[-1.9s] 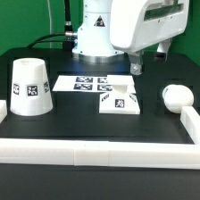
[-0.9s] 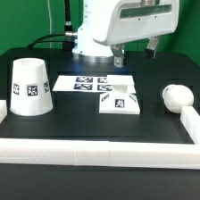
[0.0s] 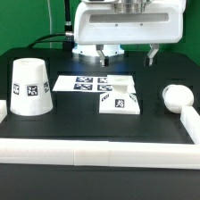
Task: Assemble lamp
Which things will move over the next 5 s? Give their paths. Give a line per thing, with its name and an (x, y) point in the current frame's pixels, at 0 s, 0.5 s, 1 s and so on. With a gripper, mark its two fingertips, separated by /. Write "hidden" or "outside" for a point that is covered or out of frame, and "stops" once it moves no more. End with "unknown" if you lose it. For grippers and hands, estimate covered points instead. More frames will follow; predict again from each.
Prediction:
white lamp base: (120, 98) (120, 98) (120, 98) (119, 98) (123, 101) (139, 114) (156, 126) (170, 133) stops
gripper: (109, 66)/(144, 65) (103, 75)/(137, 75) (102, 85)/(135, 84) (107, 84)/(132, 84) (109, 86)/(134, 86) (123, 98)/(151, 96) (141, 110)/(172, 108) (156, 119)/(189, 117) (154, 120)/(193, 117) (145, 111)/(186, 108) (159, 91)/(198, 89)

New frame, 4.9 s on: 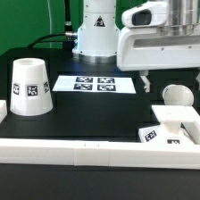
white lamp bulb: (177, 98) (177, 98) (177, 98) (177, 98) (177, 98) (177, 98) (177, 98) (177, 98) (177, 98) (172, 69) (168, 69)
gripper: (152, 93)/(191, 91) (164, 91)/outside (165, 90)/outside (164, 89)/(198, 88) (164, 88)/(198, 88) (164, 91)/(197, 91) (161, 99)/(193, 99) (161, 105)/(193, 105) (163, 105)/(189, 105) (160, 92)/(187, 90) (156, 72)/(186, 68)

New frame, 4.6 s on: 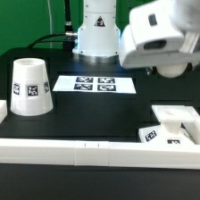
white lamp bulb: (171, 62) (167, 71) (165, 65) (163, 61) (167, 58) (175, 49) (179, 50) (181, 53) (182, 68) (179, 74) (179, 79)
gripper: (158, 83)/(186, 80) (157, 73)/(188, 70) (148, 71)/(180, 66) (147, 67)/(181, 63) (153, 57)/(189, 55) (158, 50)/(195, 48) (164, 46)/outside (166, 50)/outside (168, 63)/outside (166, 70)/outside (164, 74)/(198, 72)

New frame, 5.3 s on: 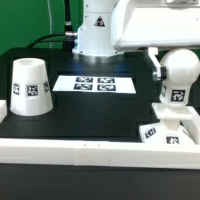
gripper: (165, 79)/outside (168, 78)/outside (164, 79)/outside (166, 66)/outside (166, 64)/outside (157, 69)/(198, 66) (160, 73)/outside (160, 76)/(196, 71) (161, 76)/(195, 71) (159, 73)/(198, 73) (159, 72)/(196, 75)

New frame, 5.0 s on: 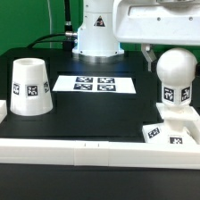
white lamp bulb: (177, 81) (180, 82) (183, 82) stops
gripper: (159, 72)/(196, 75) (165, 71)/(195, 77) (180, 71)/(195, 80) (181, 70)/(198, 80) (175, 68)/outside (162, 69)/outside (160, 71)/outside (162, 74)/outside (176, 75)/(197, 66) (180, 78)/(187, 66) (190, 84)/(181, 71)

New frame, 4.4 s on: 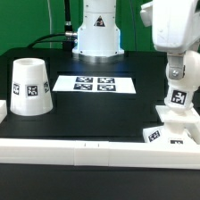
white lamp base: (174, 133) (174, 133) (174, 133) (172, 133) (167, 131) (166, 131) (169, 131) (173, 132) (173, 133) stops
white lamp bulb: (184, 83) (184, 83) (184, 83) (182, 84) (176, 85) (174, 85) (176, 85) (180, 85) (179, 86) stops
gripper: (178, 77)/(189, 65) (188, 83)/(181, 70) (195, 86)/(177, 72) (191, 85)/(177, 74) (174, 84)/(174, 72) (165, 83)/(180, 73) (161, 82)/(189, 76) (162, 80)/(198, 79) (161, 78)/(198, 81) (162, 77)/(198, 84) (170, 76)/(194, 86)

